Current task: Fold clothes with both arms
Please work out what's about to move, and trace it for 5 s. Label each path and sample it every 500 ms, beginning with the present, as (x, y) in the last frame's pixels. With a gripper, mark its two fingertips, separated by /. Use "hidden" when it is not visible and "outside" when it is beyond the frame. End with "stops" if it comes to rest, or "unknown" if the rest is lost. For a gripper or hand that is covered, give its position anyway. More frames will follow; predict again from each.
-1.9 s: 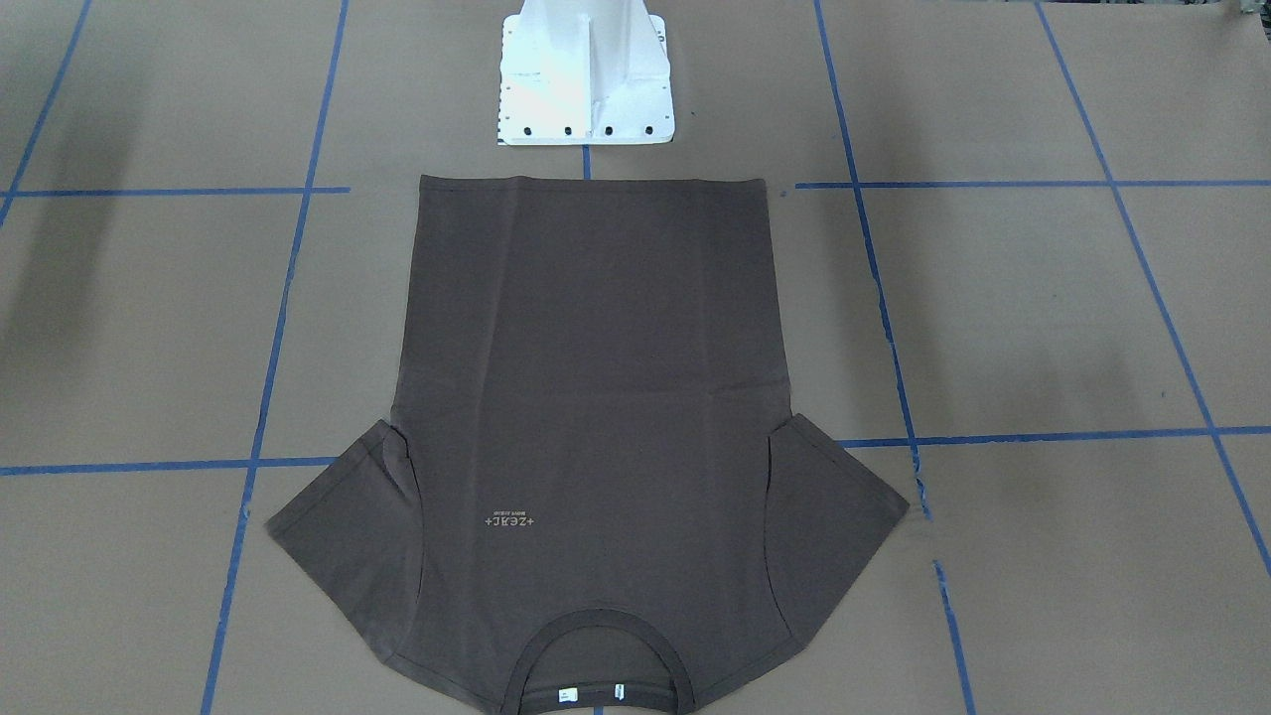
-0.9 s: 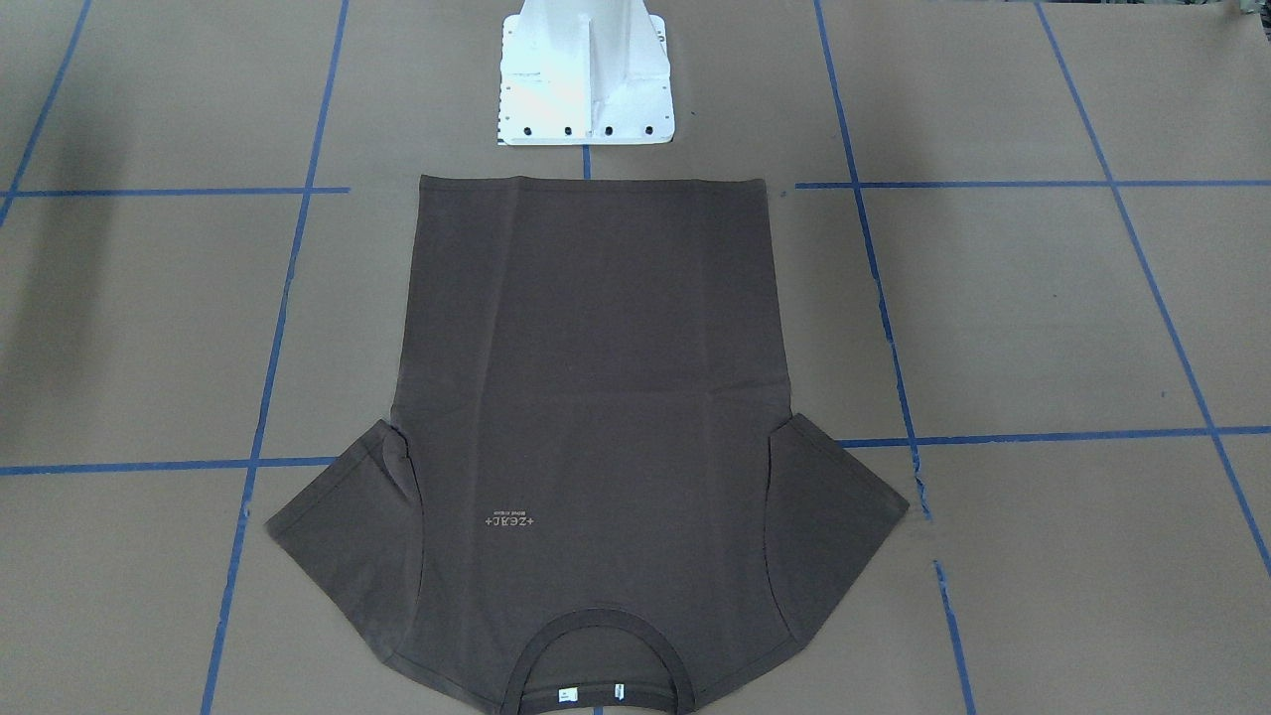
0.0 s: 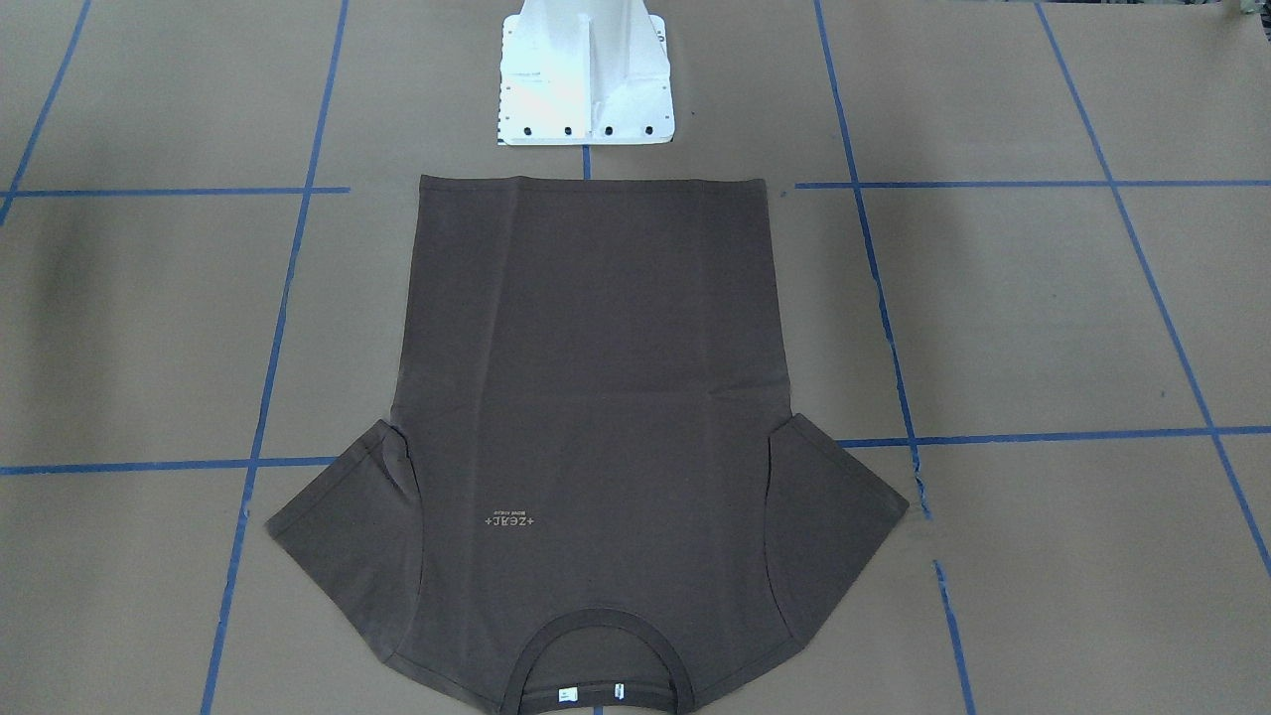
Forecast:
robot's right gripper: outside (48, 422)/outside (266, 491)/(197, 500) (310, 505)/(259, 510) (296, 522)/(243, 527) (298, 526)/(247, 531) (302, 526)/(256, 530) (296, 530)/(277, 531) (319, 536)/(317, 536) (408, 528)/(406, 528) (438, 529)/(437, 529)

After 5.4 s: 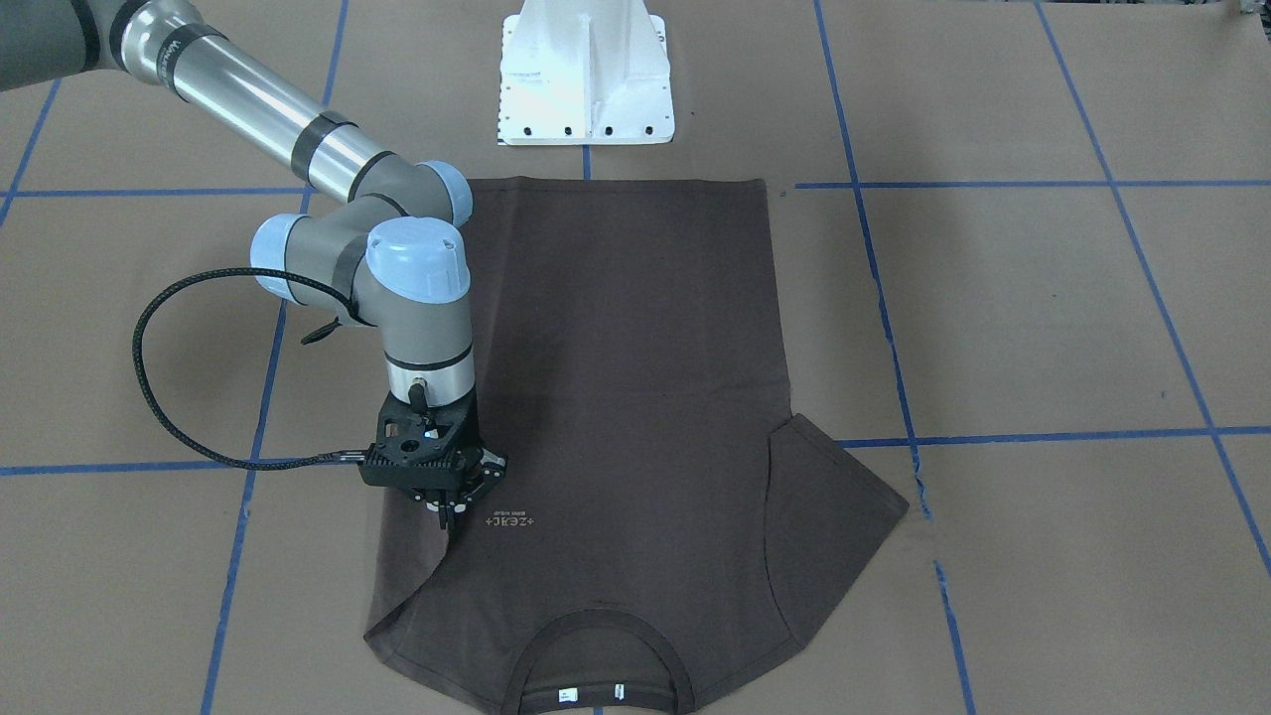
robot's left gripper: outside outside outside outside/(1215, 312) (1114, 431)/(1045, 416) (1003, 492)/(959, 489) (940, 505)/(903, 507) (926, 514)/(890, 516) (918, 511)/(883, 513) (908, 509)/(882, 510) (885, 508)/(884, 508)
robot's right gripper: (454, 524)/(452, 524) (474, 526)/(419, 527) (342, 528)/(239, 543) (78, 499)/outside outside outside stops

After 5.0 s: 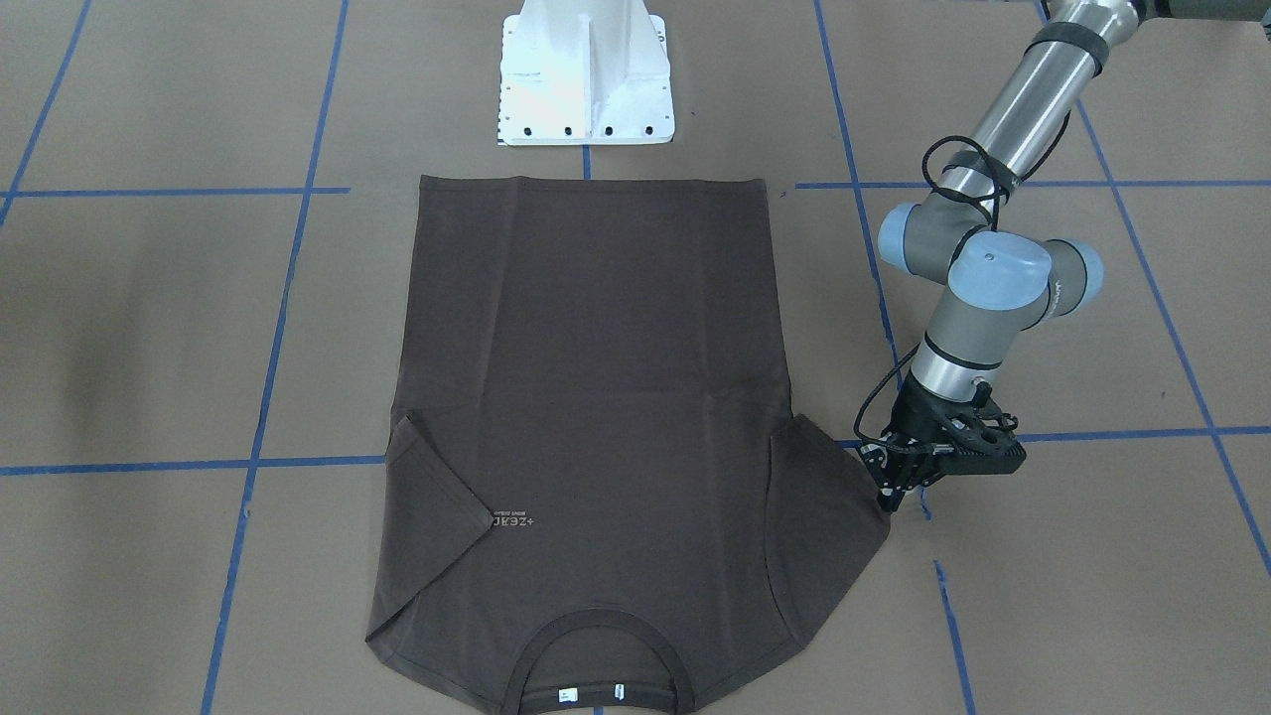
robot's left gripper: (885, 508)/(884, 508) (812, 499)/(811, 499) (725, 491)/(723, 491) (724, 492)/(722, 493) (772, 451)/(714, 448) (808, 381)/(734, 369) (838, 293)/(771, 281) (801, 225)/(753, 224) (781, 193)/(748, 196) (769, 183)/(743, 186) (766, 182)/(743, 185)
robot's right gripper: outside outside outside outside (98, 429)/outside (336, 324)/(255, 326) (414, 205)/(350, 202) (441, 164)/(382, 160) stops

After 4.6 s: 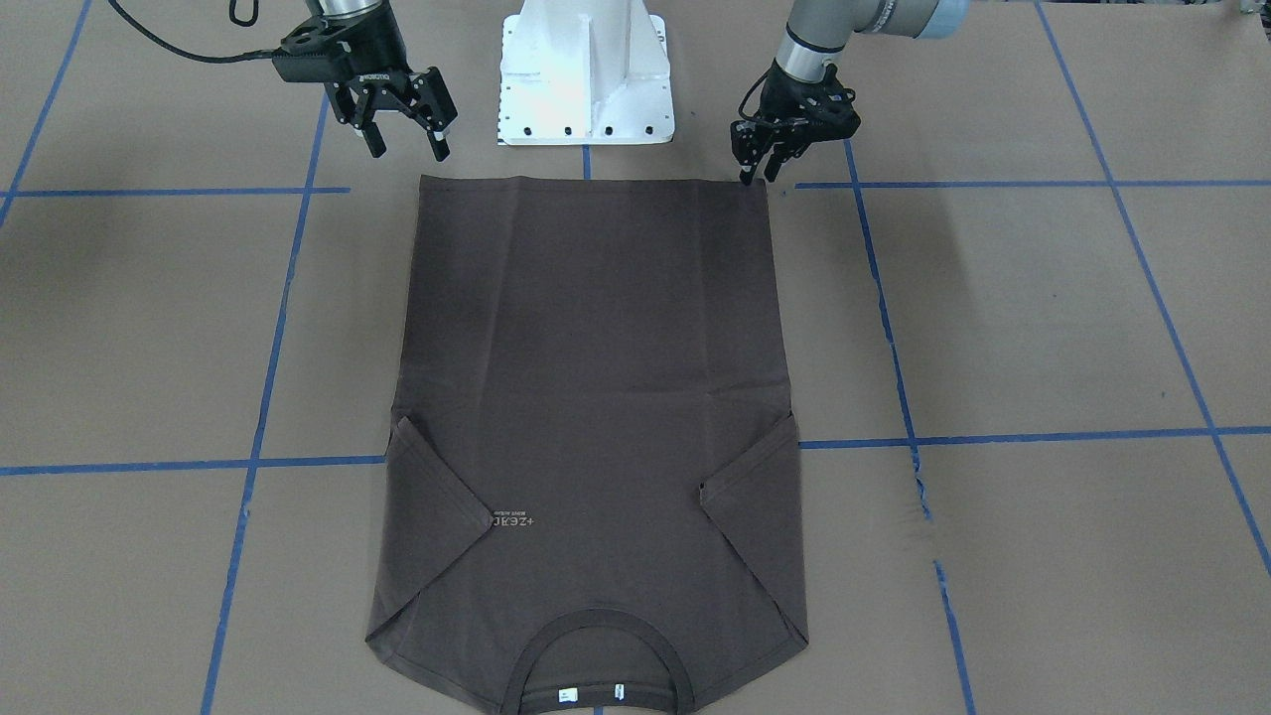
robot's left gripper: (768, 183)/(743, 186) (766, 182)/(743, 185) (766, 183)/(743, 185) (764, 183)/(745, 186) (757, 184)/(744, 185) (746, 183)/(745, 183) (726, 177)/(726, 177) stops
robot's right gripper: (444, 161)/(385, 157) (444, 160)/(386, 157) (445, 160)/(386, 157) (444, 158)/(386, 156) (444, 158)/(386, 156) (450, 155)/(394, 152) (446, 159)/(402, 151) (446, 172)/(407, 164) (447, 179)/(410, 171) (444, 182)/(412, 174) (433, 184)/(423, 182)

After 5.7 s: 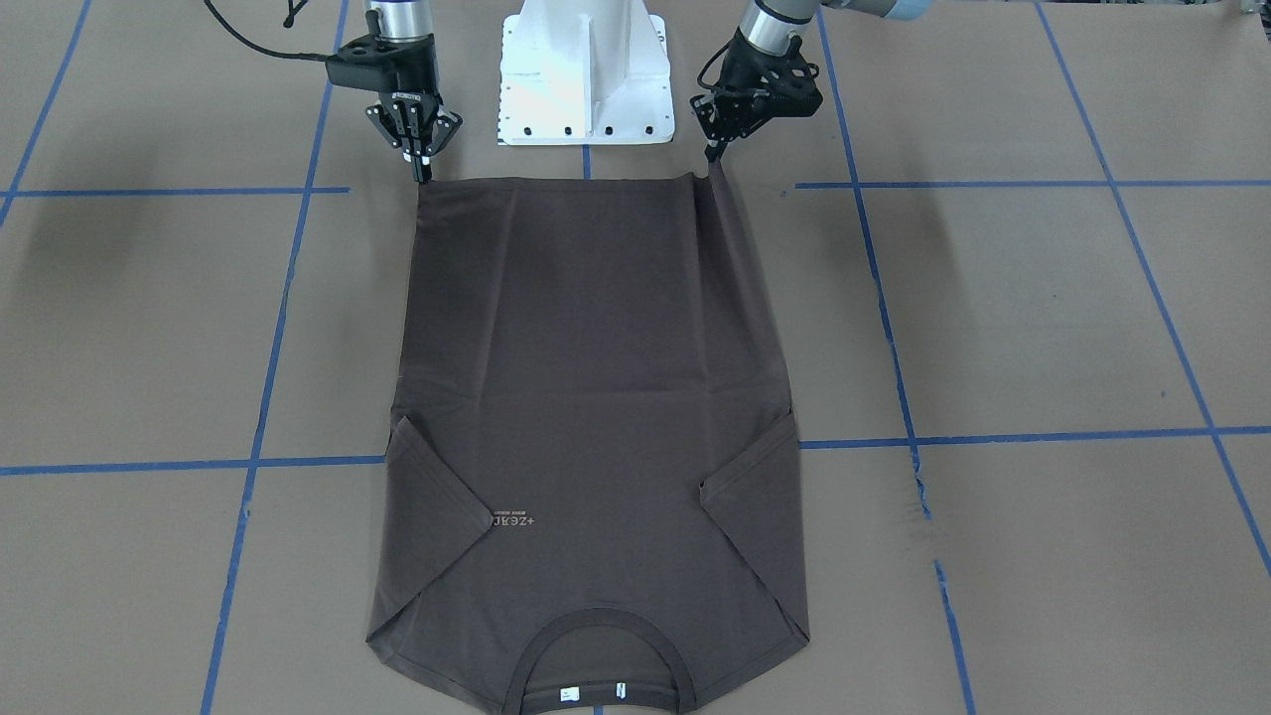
dark brown t-shirt: (590, 449) (591, 353) (592, 317) (593, 343) (597, 391) (603, 422) (611, 428) stops
robot's left gripper: (711, 162)/(711, 162) (707, 55)/(707, 55) (726, 28)/(725, 28) (771, 120)/(770, 120) (814, 223)/(814, 223) (815, 339)/(815, 339) (831, 442)/(830, 442) (839, 487)/(838, 487) (842, 483)/(820, 484) (875, 451)/(803, 443) (842, 348)/(780, 344)
robot's right gripper: (425, 182)/(424, 182) (400, 96)/(399, 96) (386, 64)/(385, 64) (345, 137)/(344, 136) (342, 277)/(340, 277) (385, 415)/(384, 415) (411, 515)/(410, 514) (410, 531)/(409, 531) (415, 525)/(407, 522) (404, 521)/(335, 511) (400, 498)/(316, 490)

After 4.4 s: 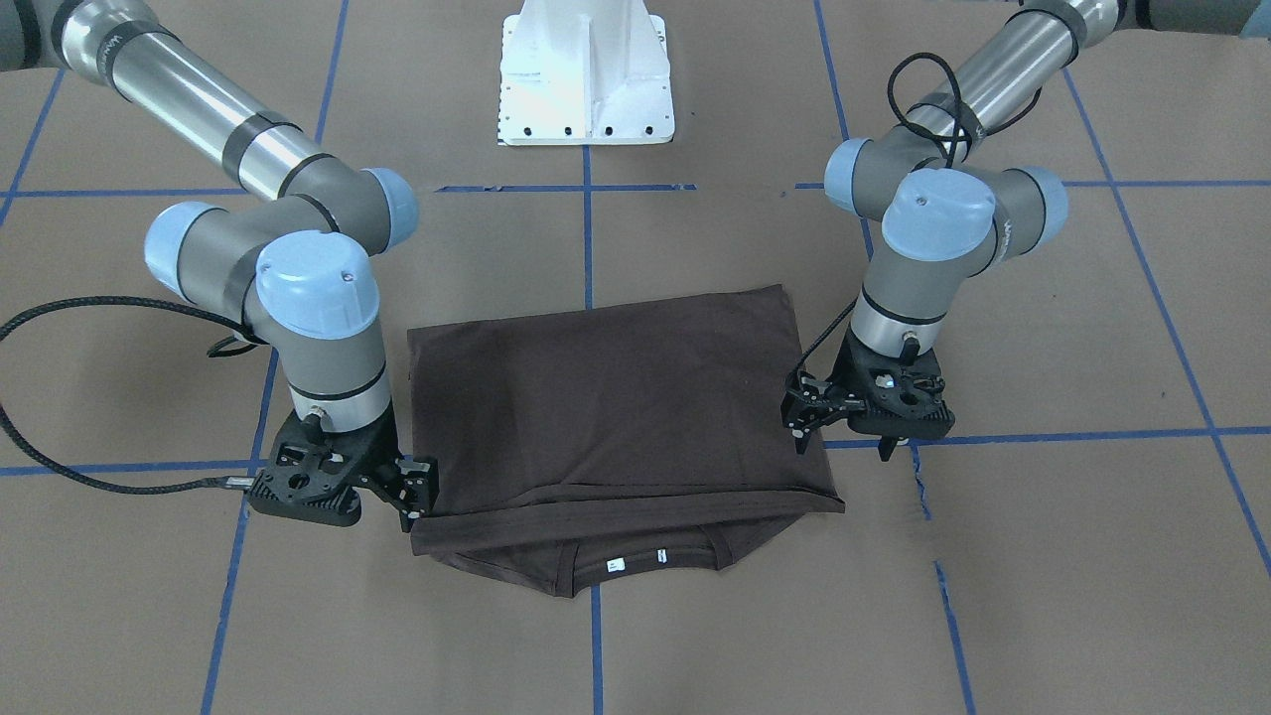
dark brown t-shirt: (618, 435) (618, 435) (618, 435) (618, 435) (619, 435) (638, 447) (683, 475) (708, 498) (726, 520) (737, 532) (737, 532)
robot's left gripper: (870, 461)/(804, 455) (853, 361)/(786, 355) (796, 319)/(770, 319) (785, 309)/(759, 309) (778, 305)/(758, 305) (786, 310)/(785, 310) (874, 403)/(873, 403) (930, 579)/(929, 580) (960, 637)/(944, 638) (1072, 633)/(988, 621) (1042, 602)/(955, 588)
robot's right gripper: (407, 527)/(348, 516) (400, 499)/(316, 492) (400, 495)/(316, 488) (398, 495)/(314, 488) (395, 495)/(312, 487) (394, 495)/(311, 487) (394, 495)/(311, 487) (399, 492)/(314, 484) (433, 471)/(351, 463) (524, 474)/(456, 463) (563, 497)/(518, 490)

